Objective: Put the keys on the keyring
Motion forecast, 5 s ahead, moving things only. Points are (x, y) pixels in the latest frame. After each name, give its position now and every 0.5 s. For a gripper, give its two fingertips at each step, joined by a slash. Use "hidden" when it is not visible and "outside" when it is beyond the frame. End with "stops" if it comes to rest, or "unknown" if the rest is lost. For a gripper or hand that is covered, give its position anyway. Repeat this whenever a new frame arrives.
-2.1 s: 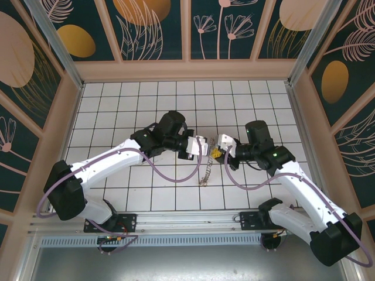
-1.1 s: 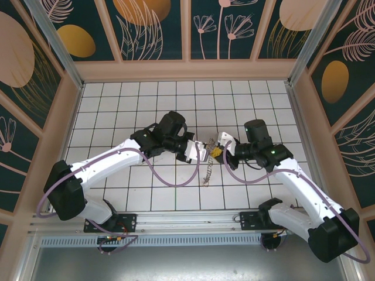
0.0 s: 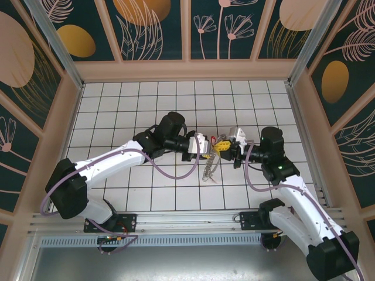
large metal keyring with small rings: (213, 158) (211, 158) (209, 158) (207, 159) (206, 158) (206, 156) (204, 155) (203, 154) stops
key with red tag: (213, 179) (201, 175) (201, 173) (196, 178) (194, 181) (203, 178) (204, 179) (201, 176) stops
second key with red tag: (213, 142) (209, 155) (209, 156) (208, 156) (207, 157) (206, 154) (204, 153) (204, 152) (204, 154) (203, 156) (200, 153)
robot's left gripper: (212, 149)/(211, 154) (206, 141)/(206, 149) (206, 145)/(205, 153) (207, 145)/(207, 151) (207, 148)/(207, 148) (202, 146)/(202, 147) (202, 144)/(202, 145) (202, 145)/(202, 145) (202, 143)/(202, 147) (201, 144)/(201, 151) (203, 146)/(203, 146)
robot's right gripper: (215, 148)/(215, 148) (214, 149)/(214, 149) (214, 150)/(214, 150) (212, 151)/(212, 151) (211, 150)/(211, 150) (213, 149)/(214, 142) (207, 147)/(208, 142) (206, 147)/(206, 146) stops

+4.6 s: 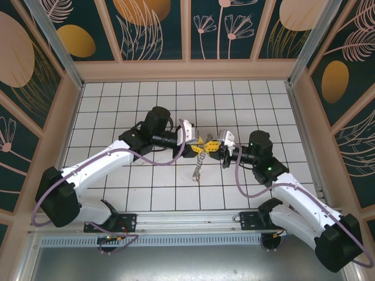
key with red tag: (198, 179) (199, 175) (195, 175) (193, 179) (198, 176) (193, 175) (191, 174) (193, 180) (191, 185) (192, 183) (194, 180)
robot's left gripper: (202, 143)/(202, 150) (202, 145)/(202, 146) (198, 147)/(198, 147) (199, 148)/(199, 148) (198, 147)/(198, 153) (201, 146)/(201, 148) (202, 142)/(202, 146) (200, 143)/(200, 151) (199, 148)/(199, 148) stops

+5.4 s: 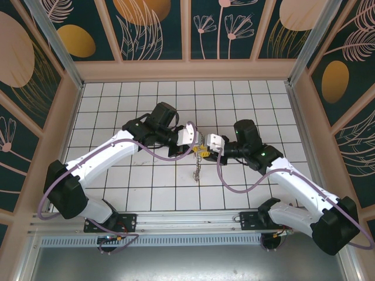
key with red tag: (196, 177) (193, 178) (192, 181) (197, 178) (195, 179) (194, 181) (196, 176) (196, 174) (194, 171) (192, 168) (194, 173)
robot's left gripper: (197, 149)/(197, 150) (196, 150)/(196, 151) (195, 146)/(195, 153) (198, 146)/(198, 147) (195, 145)/(195, 146) (194, 149)/(194, 149) (195, 146)/(195, 150) (196, 143)/(196, 146) (196, 141)/(196, 142) (194, 142)/(194, 143) (192, 146)/(192, 146)
robot's right gripper: (200, 153)/(200, 149) (199, 150)/(199, 150) (199, 148)/(199, 148) (201, 146)/(201, 146) (200, 150)/(201, 143) (197, 150)/(197, 145) (197, 147)/(197, 147) (198, 144)/(198, 144) (198, 142)/(199, 137) (199, 149)/(200, 143) (199, 149)/(199, 144)

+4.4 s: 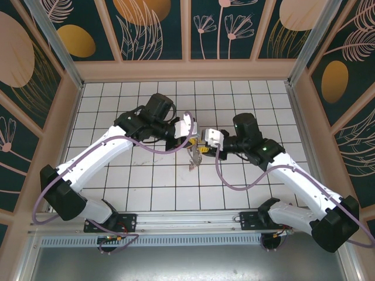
key with red tag: (192, 167) (194, 172) (196, 176) (197, 180) (195, 180) (192, 171) (196, 173) (200, 174) (201, 173) (197, 168) (191, 175)
robot's left gripper: (194, 141)/(194, 142) (192, 145)/(192, 146) (193, 147)/(193, 147) (194, 147)/(194, 147) (193, 147)/(193, 147) (192, 145)/(192, 148) (194, 142)/(194, 150) (193, 143)/(193, 144) (191, 141)/(191, 151) (191, 141)/(191, 151) (194, 146)/(194, 146)
robot's right gripper: (199, 148)/(200, 143) (199, 149)/(199, 143) (197, 150)/(198, 145) (196, 147)/(196, 144) (195, 147)/(195, 145) (195, 145)/(195, 145) (199, 142)/(199, 142) (200, 141)/(200, 140) (197, 145)/(197, 145) stops

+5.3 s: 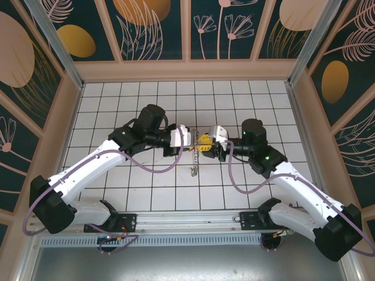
key with red tag: (193, 172) (185, 174) (181, 174) (183, 173) (199, 170) (189, 179) (193, 177) (190, 179) (186, 176) (185, 172) (194, 175)
robot's left gripper: (193, 144)/(193, 145) (191, 147)/(191, 147) (192, 148)/(192, 149) (191, 146)/(191, 147) (192, 145)/(192, 149) (193, 148)/(193, 148) (189, 148)/(189, 149) (190, 148)/(190, 149) (190, 146)/(190, 152) (196, 148)/(196, 149) (196, 150)/(196, 150)
robot's right gripper: (197, 147)/(198, 142) (199, 152)/(199, 146) (195, 150)/(195, 146) (194, 146)/(194, 146) (195, 146)/(195, 146) (198, 151)/(198, 147) (196, 153)/(197, 146) (193, 149)/(193, 149) (197, 151)/(197, 151) (200, 149)/(200, 149) (201, 148)/(201, 148)

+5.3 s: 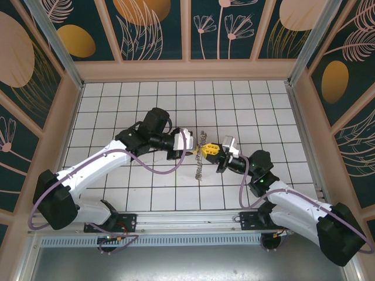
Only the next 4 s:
large metal keyring with small rings: (200, 155) (196, 151) (186, 157) (192, 154) (190, 155) (192, 150) (193, 150) (192, 153) (192, 156)
key with red tag: (199, 177) (194, 174) (179, 170) (189, 173) (192, 179) hidden hidden hidden (190, 168)
second key with red tag: (197, 146) (195, 141) hidden (192, 145) (189, 147) (191, 142) (192, 142) (193, 145) (193, 148)
robot's left gripper: (197, 150)/(197, 150) (192, 142)/(192, 142) (190, 141)/(190, 141) (189, 143)/(189, 143) (187, 142)/(187, 143) (188, 137)/(188, 137) (189, 139)/(188, 139) (189, 141)/(189, 141) (190, 143)/(190, 143)
robot's right gripper: (202, 147)/(202, 147) (198, 143)/(198, 143) (195, 145)/(195, 145) (197, 145)/(199, 141) (208, 129)/(212, 125) (200, 128)/(204, 129) (205, 135)/(209, 128) (201, 140)/(201, 131) (197, 148)/(195, 138)

